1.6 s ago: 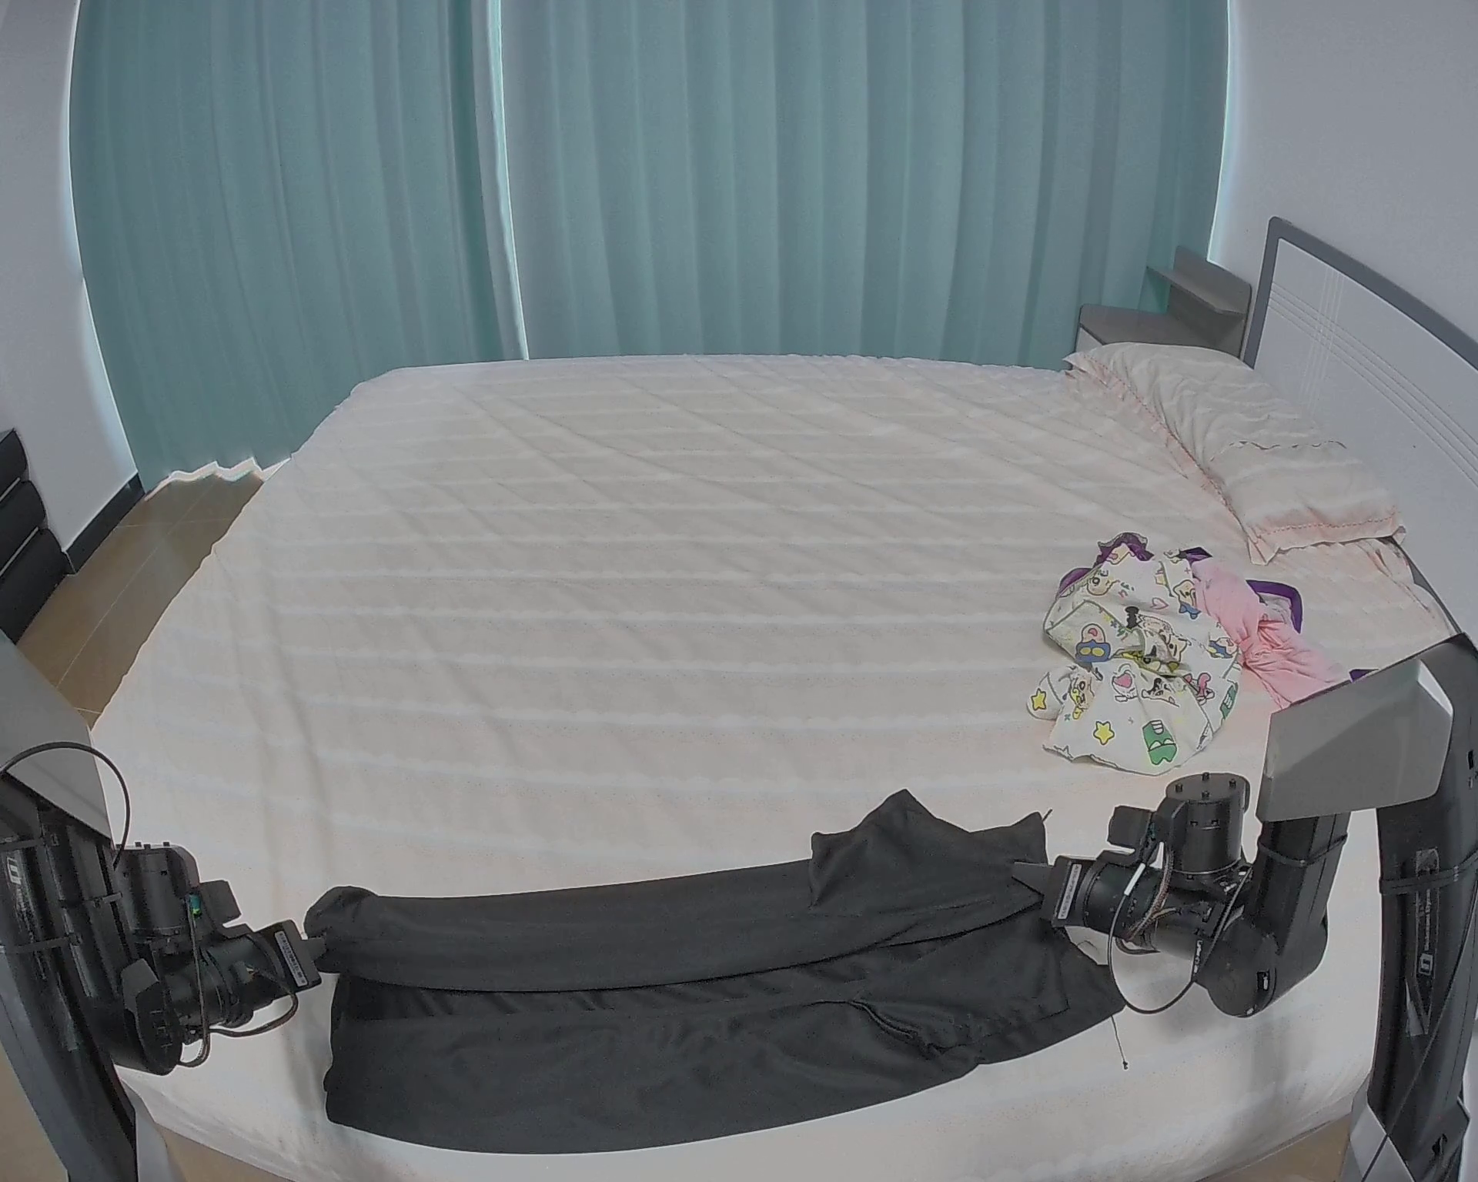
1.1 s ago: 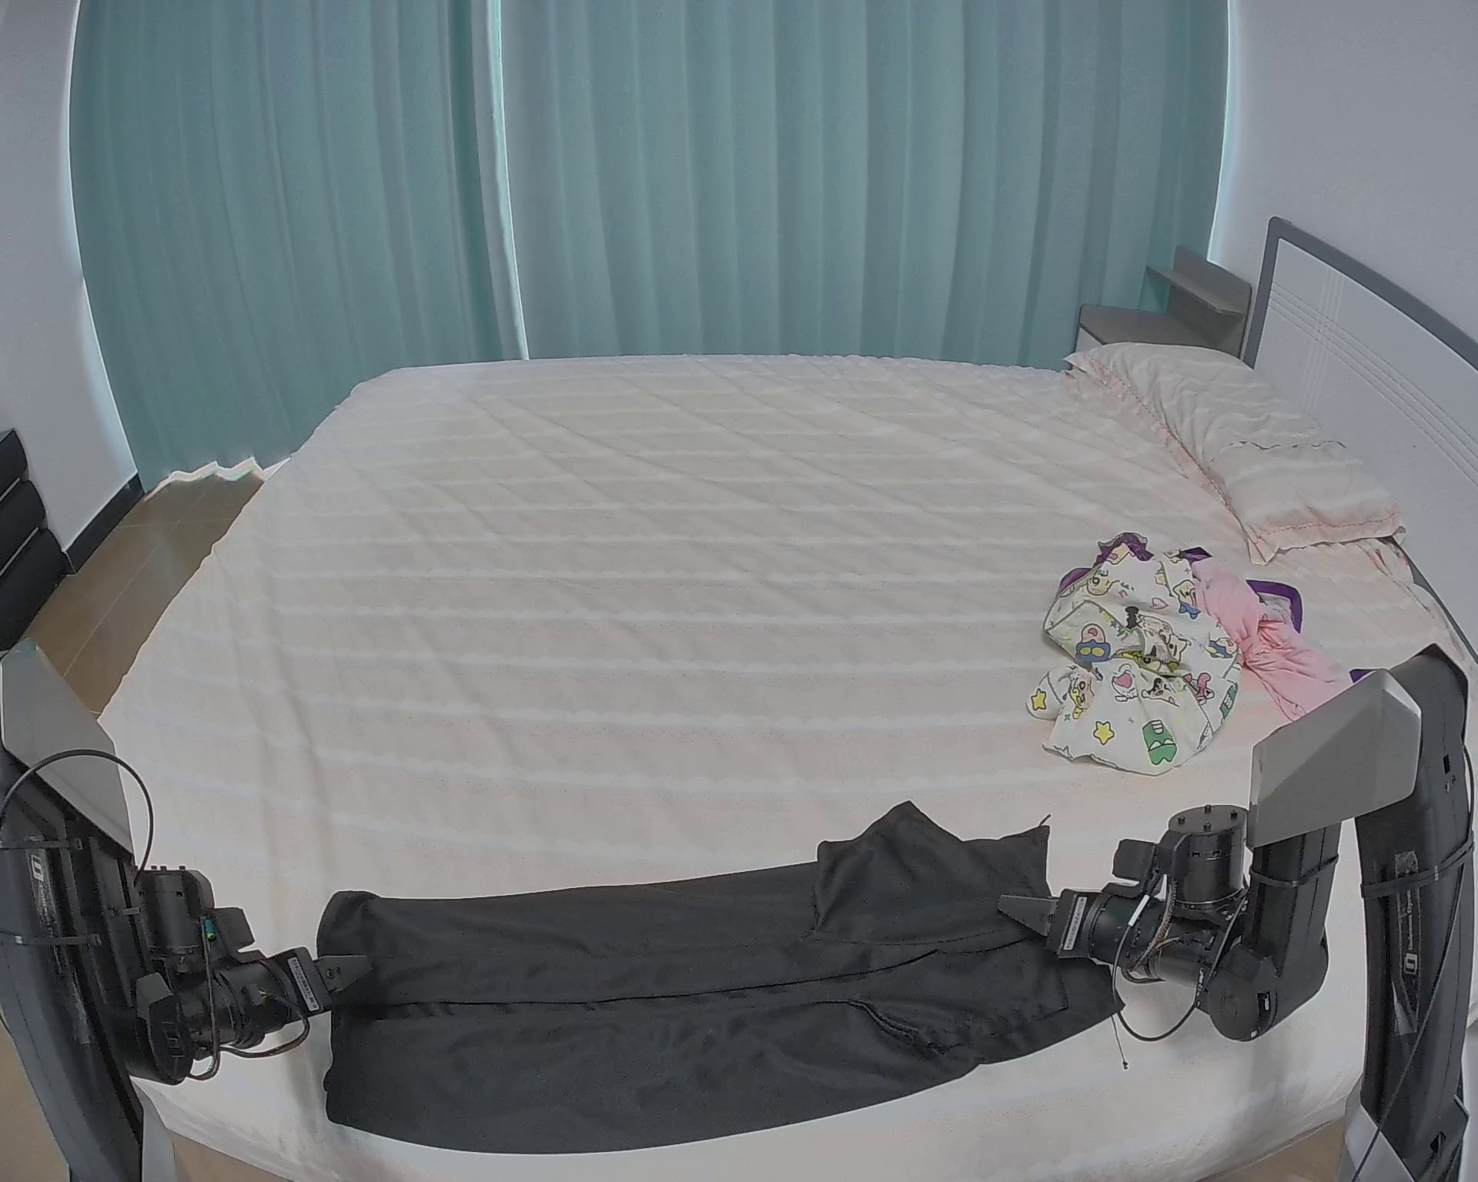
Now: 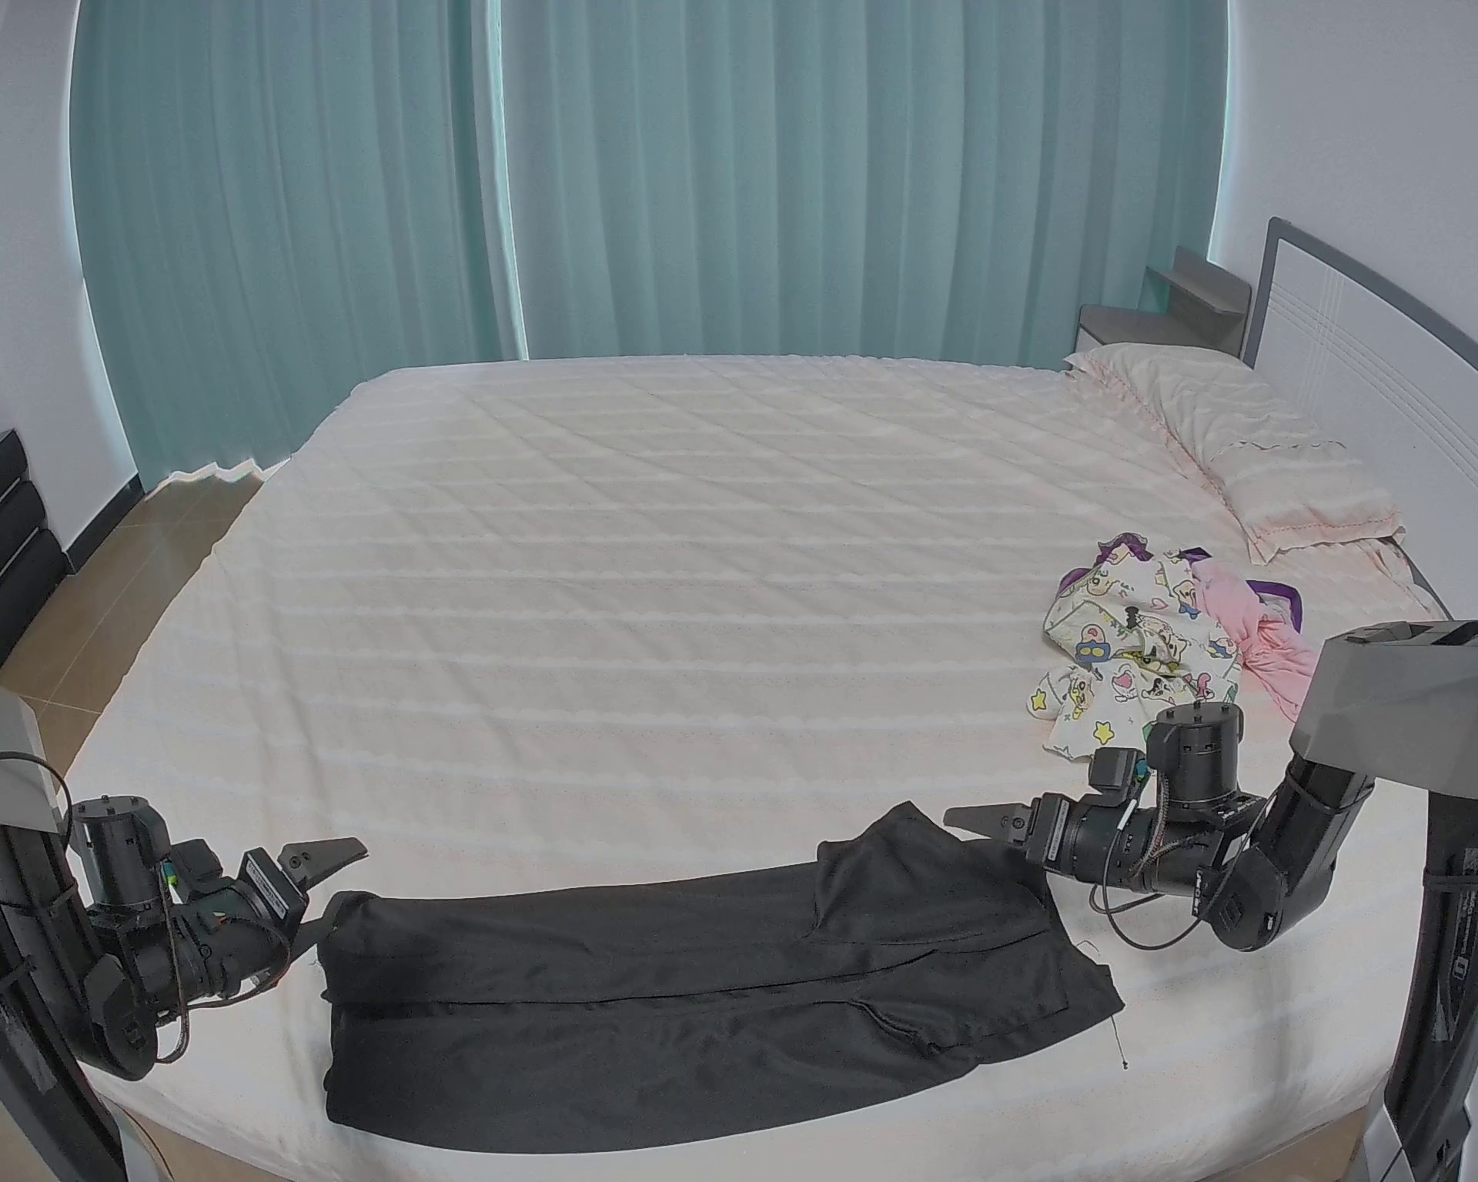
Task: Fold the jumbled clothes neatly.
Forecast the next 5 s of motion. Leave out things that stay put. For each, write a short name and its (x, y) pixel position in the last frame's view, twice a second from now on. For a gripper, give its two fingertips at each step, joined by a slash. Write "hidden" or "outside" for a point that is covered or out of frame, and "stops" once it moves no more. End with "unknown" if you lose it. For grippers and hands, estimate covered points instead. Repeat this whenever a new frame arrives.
black trousers: (704, 993) (704, 993) (704, 993) (706, 995) (707, 995) (707, 995) (709, 994) (726, 996) (761, 1003) (797, 1011) (797, 1011)
robot's left gripper: (325, 922)/(360, 848) (346, 935)/(385, 862) (350, 942)/(392, 870) (350, 943)/(392, 871) (348, 945)/(390, 873) (348, 946)/(391, 875) (344, 946)/(386, 874) (346, 952)/(387, 878) (350, 960)/(392, 887) stops
robot's right gripper: (951, 812)/(1011, 835) (950, 823)/(1008, 847) (945, 863)/(987, 875) (986, 900)/(989, 901) (1006, 918)/(1012, 918) (992, 871)/(1059, 874) (904, 853)/(987, 858) (894, 850)/(980, 855) (897, 849)/(986, 847) (912, 859)/(978, 850) (930, 841)/(935, 841)

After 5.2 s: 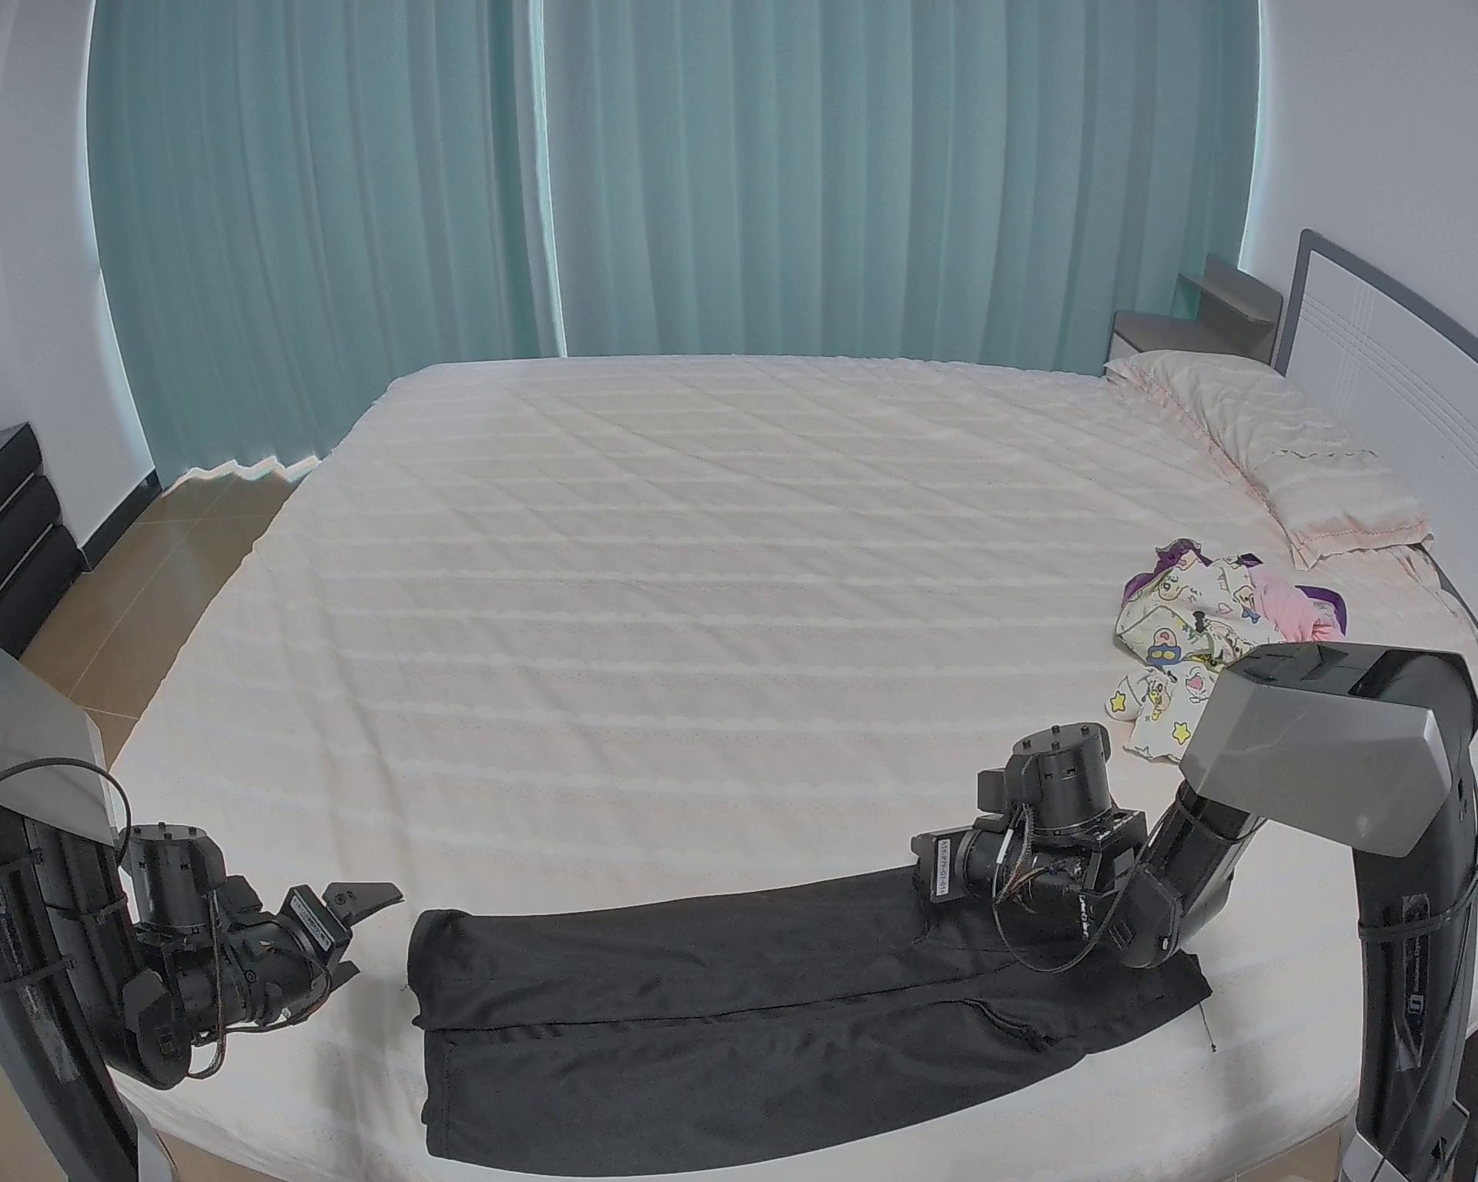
black trousers: (797, 1011) (797, 1011) (797, 1011) (797, 1011) (799, 1009) (799, 1009) (797, 994) (791, 929) (790, 905) stops
robot's left gripper: (352, 965)/(395, 893) (353, 966)/(396, 894) (363, 972)/(402, 897) (368, 979)/(408, 904) (368, 980)/(409, 905) (369, 980)/(410, 905) (374, 983)/(416, 908) stops
robot's right gripper: (919, 838)/(923, 838) (891, 823)/(980, 822) (978, 811)/(1052, 838) (997, 833)/(1064, 860) (1056, 846)/(1059, 848) (1042, 828)/(1088, 849) (1048, 825)/(1113, 867) (1028, 895)/(1088, 954) (992, 887)/(1055, 945) (999, 904)/(1020, 925) (1019, 948)/(1023, 951)

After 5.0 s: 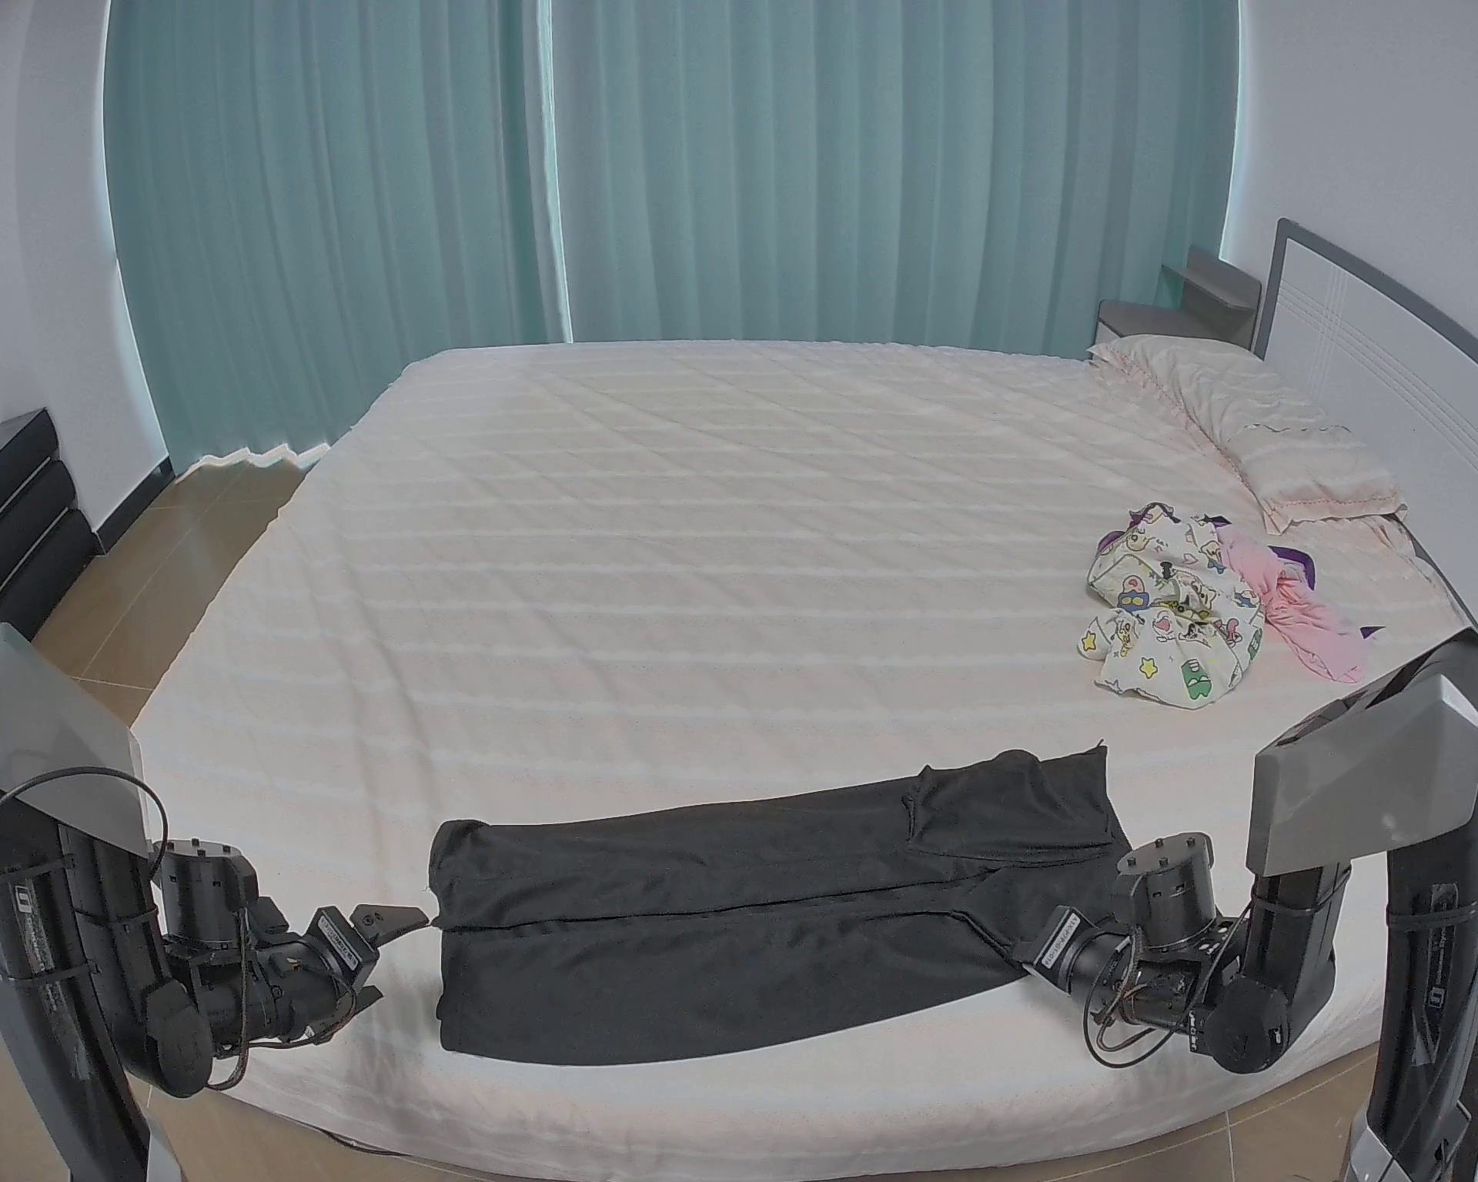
black trousers: (790, 905) (790, 905) (790, 907) (790, 919) (794, 972) stops
robot's left gripper: (376, 990)/(422, 918) (376, 990)/(422, 918) (377, 991)/(425, 920) (378, 991)/(426, 920) (378, 990)/(425, 918) (363, 884)/(415, 817) (403, 866)/(465, 813) (419, 901)/(485, 852) (443, 901)/(447, 898) (422, 893)/(426, 890) (420, 886)/(424, 883)
robot's right gripper: (1019, 948)/(1023, 951) (1008, 952)/(1028, 966) (1000, 911)/(1064, 963) (1014, 907)/(1076, 961) (1016, 899)/(1077, 954) (1014, 904)/(1075, 959) (1004, 915)/(1067, 968) (995, 928)/(1060, 979) (995, 929)/(1061, 979) (995, 931)/(1061, 981) (1021, 898)/(1084, 949)

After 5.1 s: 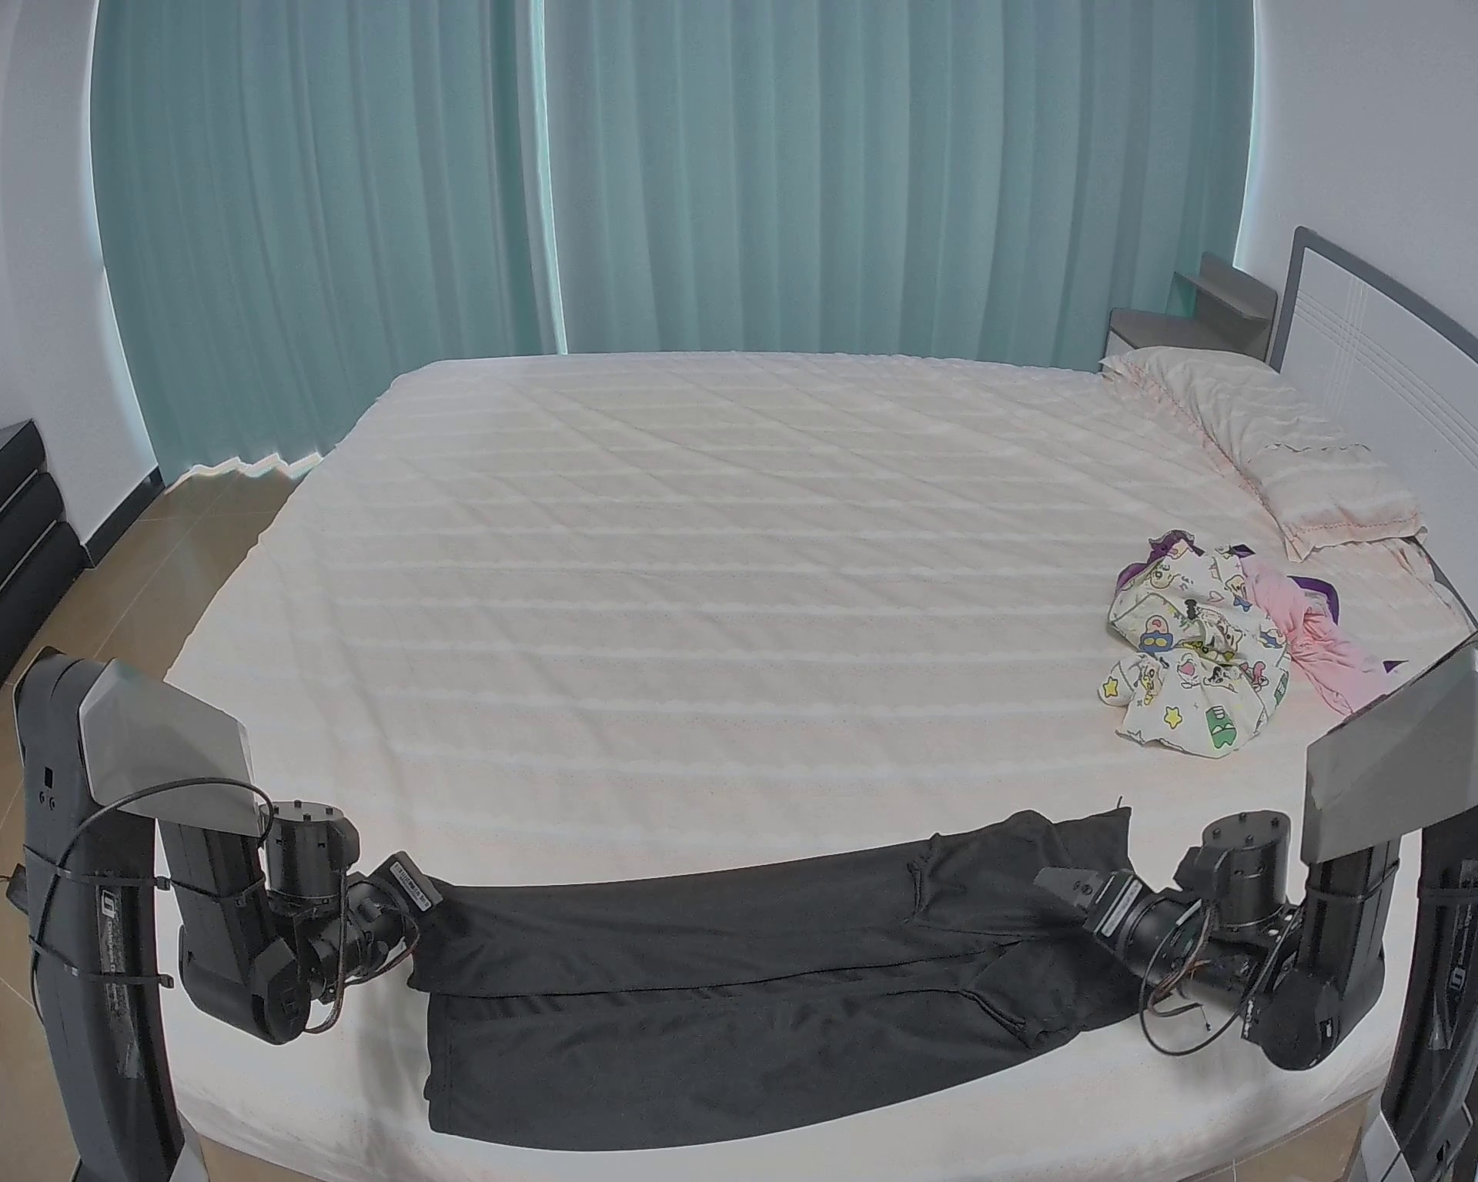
robot's left gripper: (421, 886)/(425, 883) (424, 889)/(428, 885) (425, 891)/(429, 887) (425, 890)/(429, 887) (425, 892)/(429, 889) (426, 892)/(429, 889) (425, 892)/(429, 889) (427, 894)/(430, 891) (400, 921)/(466, 868) (382, 923)/(451, 877) (384, 932)/(456, 894)
robot's right gripper: (1046, 874)/(1107, 926) (1089, 836)/(1147, 873) (1062, 839)/(1119, 873) (1092, 855)/(1095, 857) (1110, 848)/(1124, 859) (1078, 823)/(1125, 869) (1097, 847)/(1102, 851) (1113, 846)/(1116, 848) (1125, 841)/(1127, 843) (1144, 832)/(1146, 835) (1124, 817)/(1168, 863)

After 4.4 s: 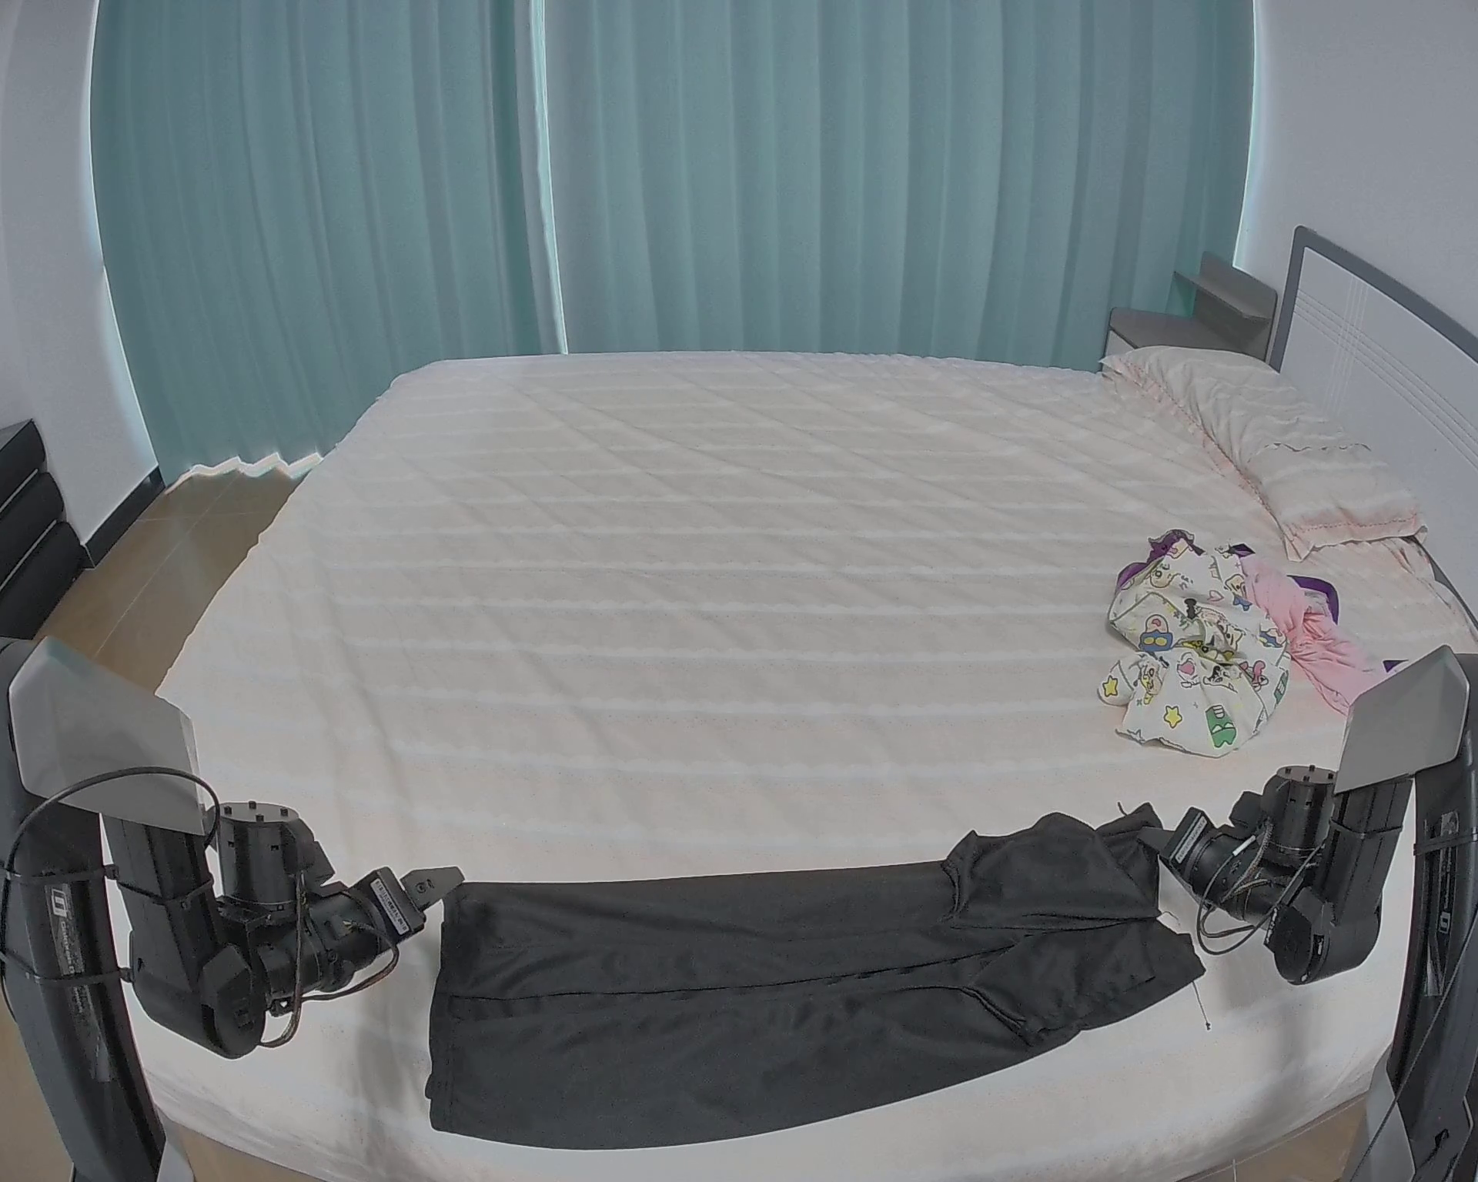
black trousers: (804, 983) (804, 983) (804, 983) (804, 975) (800, 936) (799, 928) (799, 928) (799, 928) (797, 928) (767, 926) (726, 924)
robot's left gripper: (386, 920)/(454, 874) (380, 924)/(450, 881) (414, 975)/(495, 955) (414, 990)/(496, 972) (414, 942)/(493, 915) (436, 921)/(521, 905) (443, 926)/(529, 916) (462, 928)/(541, 921) (491, 927)/(497, 926) (434, 912)/(440, 911) (383, 893)/(388, 892)
robot's right gripper: (1146, 831)/(1148, 834) (1120, 821)/(1160, 865) (1160, 807)/(1208, 848) stops

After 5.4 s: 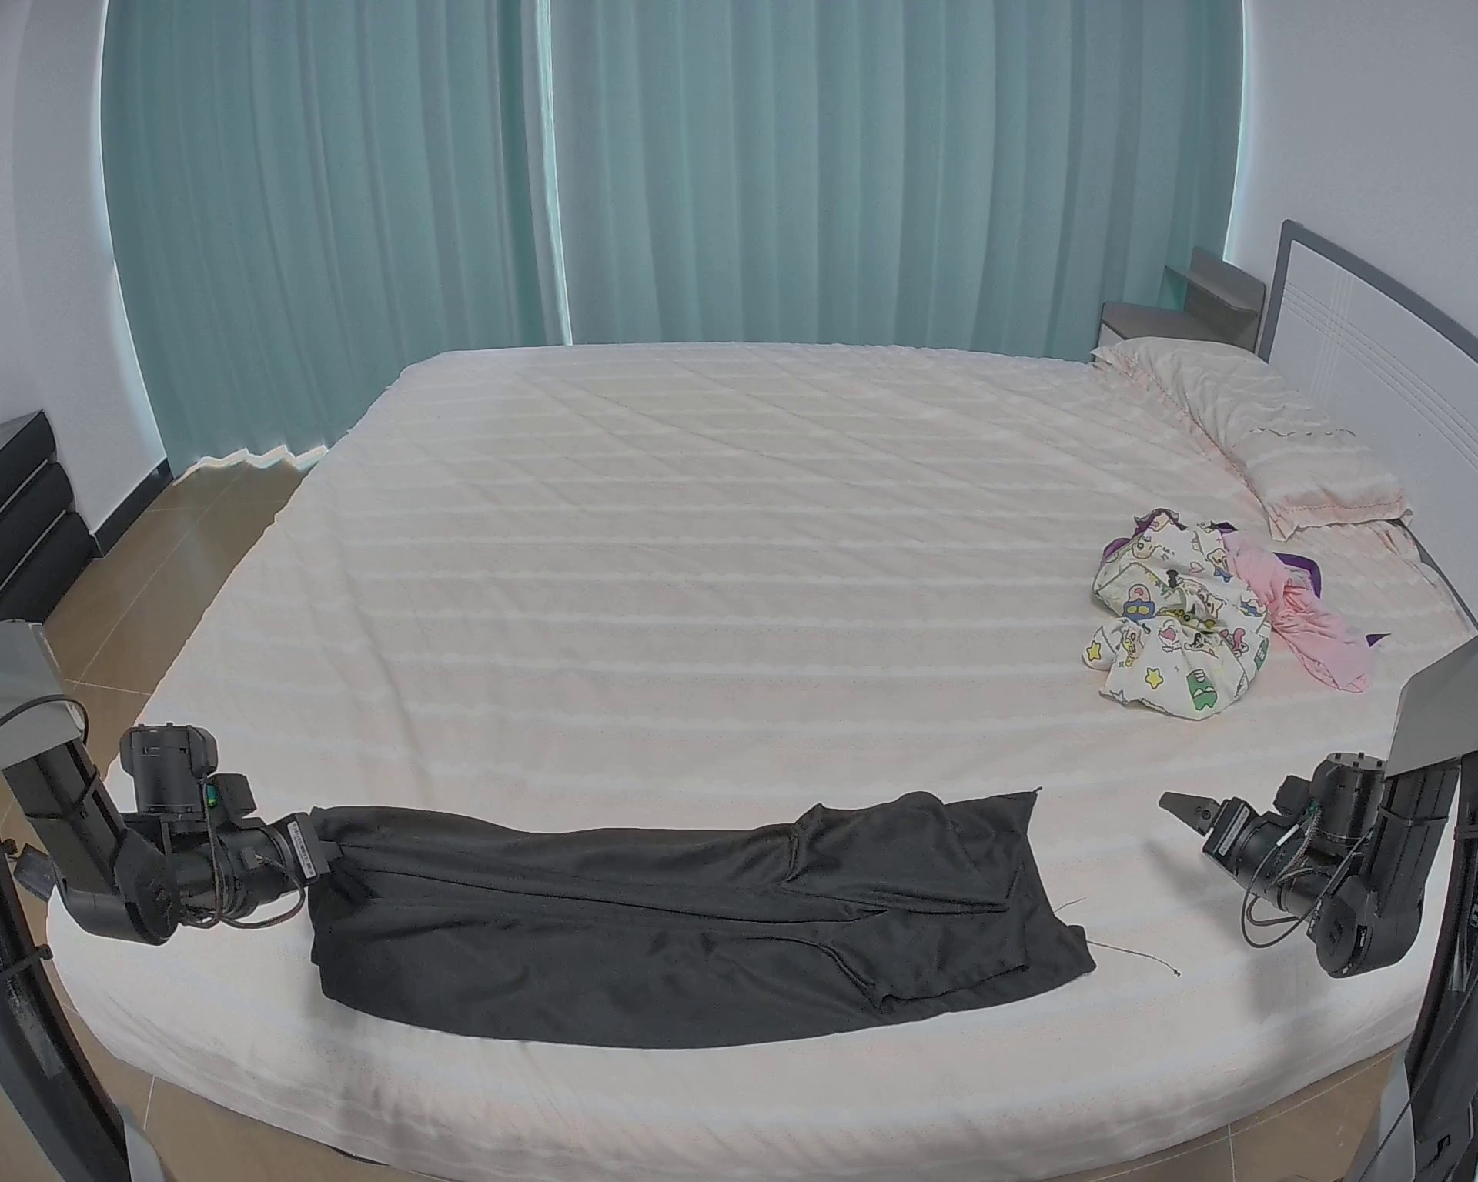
black trousers: (684, 921) (697, 923) (718, 923) (727, 923) (694, 927) (634, 928) (559, 935) (525, 939) (515, 940) stops
robot's left gripper: (331, 854)/(336, 852) (400, 853)/(406, 851) (496, 848)/(502, 845) (568, 858)/(575, 855) (597, 863)/(604, 860) (641, 851)/(648, 848) (667, 853)/(674, 850) (622, 870)/(667, 850) (593, 818)/(688, 743) (493, 856)/(564, 767) (452, 904)/(497, 803)
robot's right gripper: (1168, 797)/(1214, 839) (1167, 797)/(1213, 839) (1165, 798)/(1211, 840) (1166, 797)/(1211, 840) (1165, 798)/(1210, 840) (1164, 798)/(1210, 840) (1158, 804)/(1204, 845) (1155, 810)/(1201, 851) (1152, 813)/(1199, 854) (1119, 824)/(1170, 862) (1077, 847)/(1133, 885)

